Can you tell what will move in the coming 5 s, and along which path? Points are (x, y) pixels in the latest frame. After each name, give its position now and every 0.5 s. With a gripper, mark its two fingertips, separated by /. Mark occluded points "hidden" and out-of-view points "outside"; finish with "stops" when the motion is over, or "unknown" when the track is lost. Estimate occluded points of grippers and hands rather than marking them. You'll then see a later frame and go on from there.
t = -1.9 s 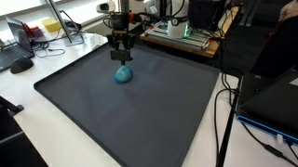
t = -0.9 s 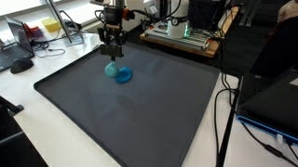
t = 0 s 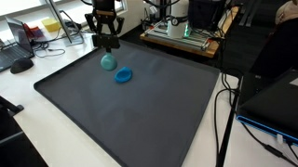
teal spoon with black handle: (109, 60) (115, 61) (116, 66) (117, 70) (118, 73) (119, 76) (122, 78) (123, 78) (122, 74) (120, 67) (120, 62)
gripper: (102, 43)/(112, 44) (107, 44)/(118, 45) (107, 51)/(118, 52) (105, 58)/(116, 58) (106, 65)/(117, 65) (110, 69)/(121, 69) (113, 74)/(123, 73) (117, 74)/(127, 74) (110, 69)/(120, 70) (103, 59)/(113, 60) (108, 49)/(116, 47)

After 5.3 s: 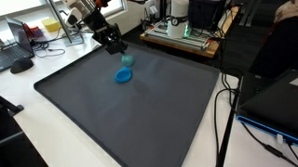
teal spoon with black handle: (127, 59) (131, 64) (131, 66) (130, 67) (129, 68) (128, 68) (126, 69) stops
gripper: (115, 49)/(121, 47) (119, 55)/(126, 53) (120, 57)/(126, 55) (118, 59)/(124, 57) (116, 60)/(123, 58) (114, 61)/(121, 59) (113, 62)/(119, 60) (112, 62)/(118, 59) (112, 62)/(118, 59) (112, 63)/(116, 60) (111, 63)/(114, 60)

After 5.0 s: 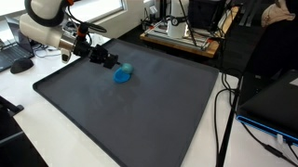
teal spoon with black handle: (125, 68) (124, 67) (121, 66) (113, 65) (105, 61) (105, 59) (105, 57) (112, 56) (113, 55) (106, 56) (102, 58)
blue dough lump: (122, 75) (122, 75) (120, 75) (113, 75) (110, 74) stops
gripper: (111, 63)/(114, 60) (111, 63)/(113, 59) (110, 62)/(111, 58) (100, 59)/(102, 56) (93, 53)/(96, 49) (93, 48)/(97, 44) (93, 45)/(98, 43) (102, 42)/(108, 42) (107, 39)/(112, 40) (104, 40)/(109, 42) (96, 41)/(102, 45)

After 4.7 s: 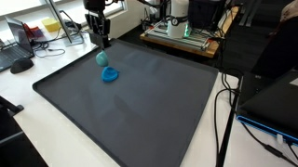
teal spoon with black handle: (102, 57) (101, 58) (101, 59) (102, 59) (103, 59) (107, 61) (110, 60) (110, 62) (110, 64) (110, 66) (105, 70)
gripper: (98, 40)/(103, 43) (94, 42)/(101, 46) (98, 43)/(105, 49) (101, 47)/(109, 53) (103, 45)/(112, 52) (107, 49)/(115, 56) (114, 50)/(121, 57) (119, 47)/(126, 55) (123, 50)/(130, 57) (109, 52)/(118, 58) (100, 58)/(109, 61)

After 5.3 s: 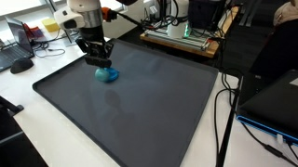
teal spoon with black handle: (101, 73) (98, 74) (95, 72) (94, 73) (92, 73) (90, 73) (91, 70) (93, 65) (92, 61) (89, 59) (86, 56)
gripper: (94, 60)/(104, 62) (88, 62)/(96, 63) (84, 61)/(91, 61) (82, 61)/(88, 61) (80, 61)/(84, 61) (79, 61)/(83, 62) (80, 59)/(83, 60) (83, 54)/(85, 54) (84, 51)/(85, 49) (83, 51)/(84, 49) (77, 47)/(79, 44)

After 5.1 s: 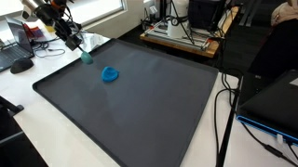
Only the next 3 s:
teal spoon with black handle: (85, 56) (85, 54) (86, 52) (95, 51) (104, 50) (108, 46) (111, 37)
gripper: (75, 45)/(77, 43) (74, 42)/(77, 39) (76, 41)/(80, 38) (82, 38)/(87, 36) (95, 37)/(102, 36) (99, 32)/(106, 33) (103, 17)/(111, 17)

